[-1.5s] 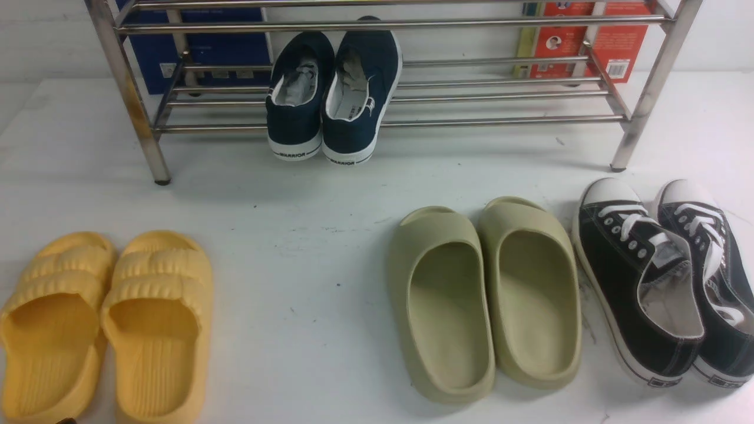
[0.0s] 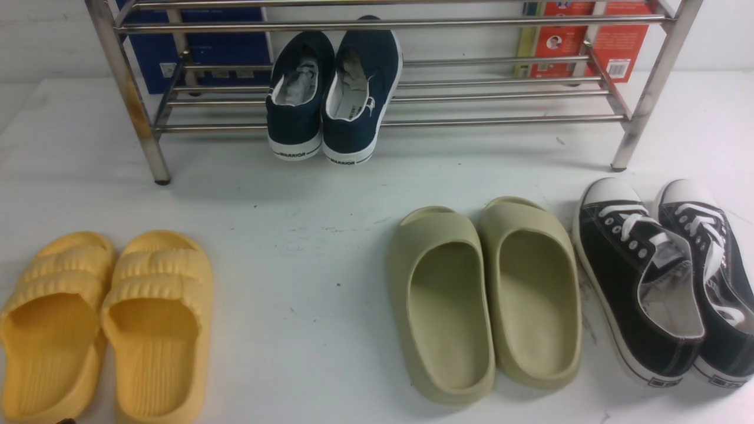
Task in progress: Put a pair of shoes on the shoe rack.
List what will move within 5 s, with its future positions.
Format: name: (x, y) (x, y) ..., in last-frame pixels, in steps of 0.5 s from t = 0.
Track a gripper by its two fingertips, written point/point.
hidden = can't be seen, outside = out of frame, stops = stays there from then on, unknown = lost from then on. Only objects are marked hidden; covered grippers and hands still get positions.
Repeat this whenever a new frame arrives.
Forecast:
black lace-up sneaker: (636, 280) (636, 280) (636, 280) (628, 270) (588, 218) (548, 166) (513, 126) (485, 104) (467, 84) (466, 75) (461, 81)
robot's right gripper: outside outside (670, 307)/(687, 301) (611, 335)/(640, 326) (630, 320)/(632, 320) (580, 227)/(582, 227) (487, 135)/(489, 135) (451, 110)/(453, 110) (451, 103)/(453, 103) (450, 89)/(455, 87) (441, 72)/(464, 65)

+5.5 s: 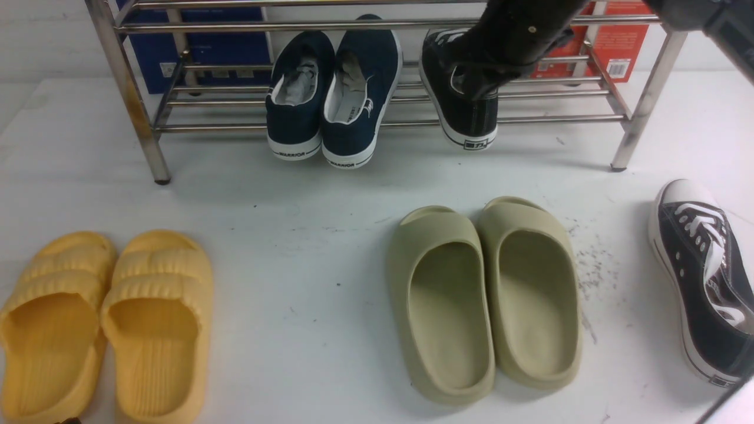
black lace-up sneaker: (708, 283) (708, 283) (708, 283) (708, 283) (708, 283) (708, 283) (708, 283) (706, 281) (656, 243) (572, 146) (557, 121)
robot's right gripper: (467, 93)/(473, 92) (474, 182)/(475, 182) (470, 144)/(472, 143) (462, 131)/(464, 130) (497, 148)/(500, 148) (686, 179)/(692, 177) (691, 297)/(740, 299) (692, 323)/(703, 324) (632, 268)/(635, 268) (551, 168)/(554, 167) (527, 131)/(529, 130)

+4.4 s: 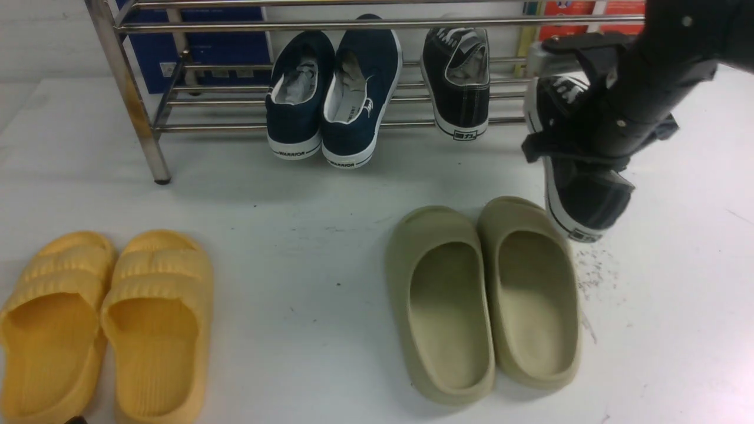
black lace-up sneaker: (575, 151) (560, 126) (545, 101) (535, 85) (531, 82) (525, 80) stops
robot's right gripper: (562, 179)/(565, 179) (530, 134)/(532, 134) (514, 129)/(517, 128) (517, 102)/(520, 102) (513, 98)/(515, 98) (510, 95)/(513, 94) (506, 87)/(523, 81) (515, 63)/(537, 58) (569, 164)/(571, 164) (536, 163)/(537, 163) (533, 136)/(534, 136)

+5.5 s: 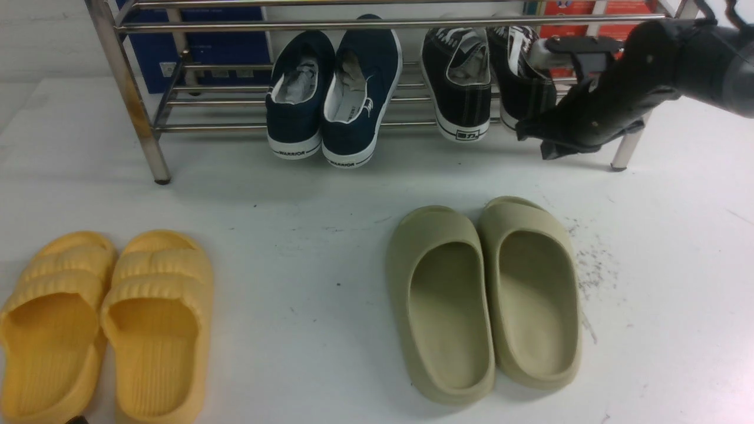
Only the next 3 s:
robot's right gripper: (543, 150)/(547, 150) (680, 128)/(685, 127) outside outside outside stops

